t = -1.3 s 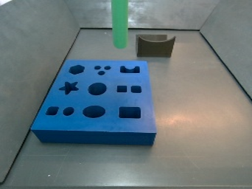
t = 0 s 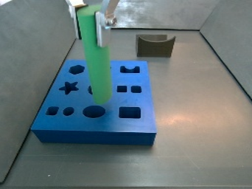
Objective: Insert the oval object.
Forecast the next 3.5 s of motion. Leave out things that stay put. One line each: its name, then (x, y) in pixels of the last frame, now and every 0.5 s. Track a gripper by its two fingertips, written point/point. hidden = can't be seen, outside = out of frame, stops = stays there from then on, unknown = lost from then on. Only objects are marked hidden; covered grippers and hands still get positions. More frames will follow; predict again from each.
green oval peg: (96, 55) (96, 64) (96, 67) (91, 71) (87, 77) (89, 81) (90, 86) (88, 92)
robot gripper: (104, 46)/(80, 39) (99, 58)/(84, 48) (93, 61)/(93, 50) (81, 66)/(89, 54) (76, 73)/(87, 60) (79, 77)/(90, 65) (80, 82)/(91, 70) (78, 90)/(90, 79)

